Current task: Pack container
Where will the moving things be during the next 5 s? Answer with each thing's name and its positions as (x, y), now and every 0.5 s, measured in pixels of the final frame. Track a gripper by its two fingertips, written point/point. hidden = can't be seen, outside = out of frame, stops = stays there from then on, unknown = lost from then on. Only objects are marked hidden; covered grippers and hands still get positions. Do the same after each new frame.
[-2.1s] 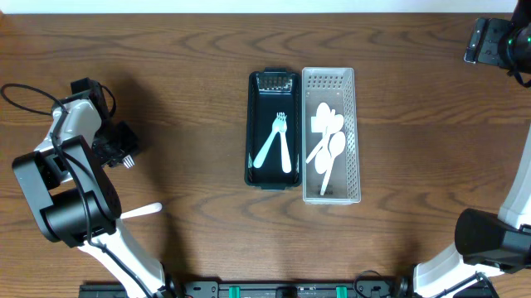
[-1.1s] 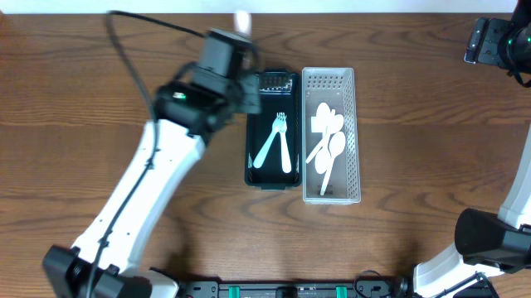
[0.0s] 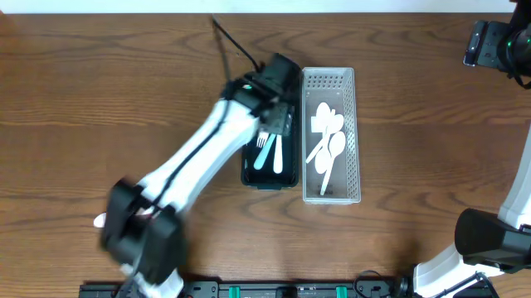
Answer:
white plastic spoon: (127, 215) (127, 215) (127, 215) (127, 215) (127, 215) (127, 214) (126, 212) (126, 208) (131, 201) (165, 161) (229, 121)
robot's left gripper: (245, 112)/(279, 120) (87, 163)/(111, 120) (87, 215)/(79, 173) (103, 228)/(96, 192) (103, 222)/(103, 186) (106, 224)/(106, 187) (107, 218)/(108, 190) (109, 211)/(110, 197) (105, 206)/(109, 195) (136, 141)/(145, 133) (231, 86)/(244, 86)

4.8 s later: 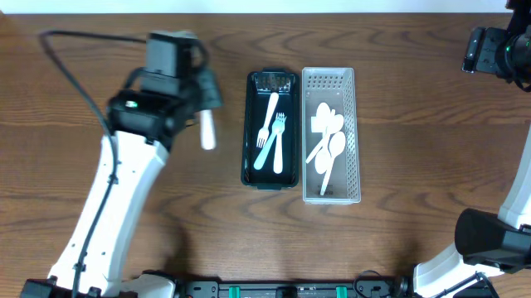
white plastic fork: (268, 120) (268, 120) (268, 120) (262, 120) (261, 120) (261, 120) (261, 120) (261, 120) (261, 120) (259, 120) (257, 120)
white plastic spoon: (205, 112) (266, 134) (269, 145) (269, 149) (265, 149) stops
black plastic basket: (271, 129) (271, 129) (271, 129) (265, 129) (263, 129) stops
robot's left gripper: (191, 85)/(204, 83) (268, 105)/(279, 107) (273, 124)/(284, 126) (248, 113)/(284, 119) (209, 74)/(252, 76) (122, 56)/(168, 44) (114, 67)/(159, 58) (118, 104)/(163, 95) stops
robot's right gripper: (469, 56)/(513, 65) (468, 58)/(512, 67) (468, 59)/(512, 68) (466, 59)/(511, 68) (449, 40)/(494, 47) (369, 8)/(415, 6) (375, 31)/(418, 30) (412, 63)/(454, 67) (365, 106)/(401, 103) (353, 108)/(387, 102) (345, 109)/(377, 102)

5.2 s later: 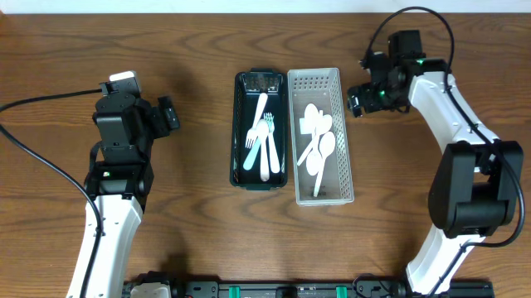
robot's left gripper: (118, 104)/(162, 95) (118, 104)/(163, 95) (155, 119)/(203, 124) (147, 155)/(196, 160) (138, 160)/(188, 162) (145, 184)/(191, 187) (147, 211)/(190, 216) (147, 211)/(190, 216) (147, 211)/(190, 216) (147, 211)/(190, 216) (131, 187)/(179, 186)
robot's right gripper: (349, 107)/(383, 100) (383, 49)/(424, 41) (424, 57)/(474, 56) (402, 140)/(449, 140) (396, 159)/(445, 158) (396, 164)/(445, 163) (401, 184)/(452, 184) (398, 161)/(443, 165) (395, 164)/(439, 168) stops

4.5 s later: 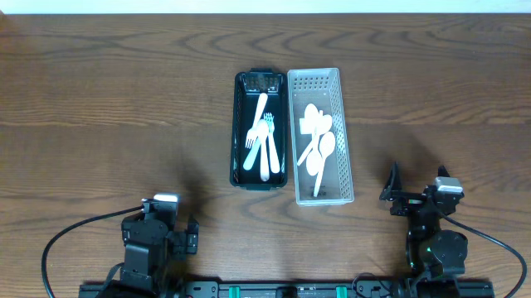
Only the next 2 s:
robot's left gripper: (147, 211)/(190, 216) (131, 187)/(179, 186) (144, 163)/(191, 165) (148, 168)/(192, 168) (148, 168)/(191, 168)

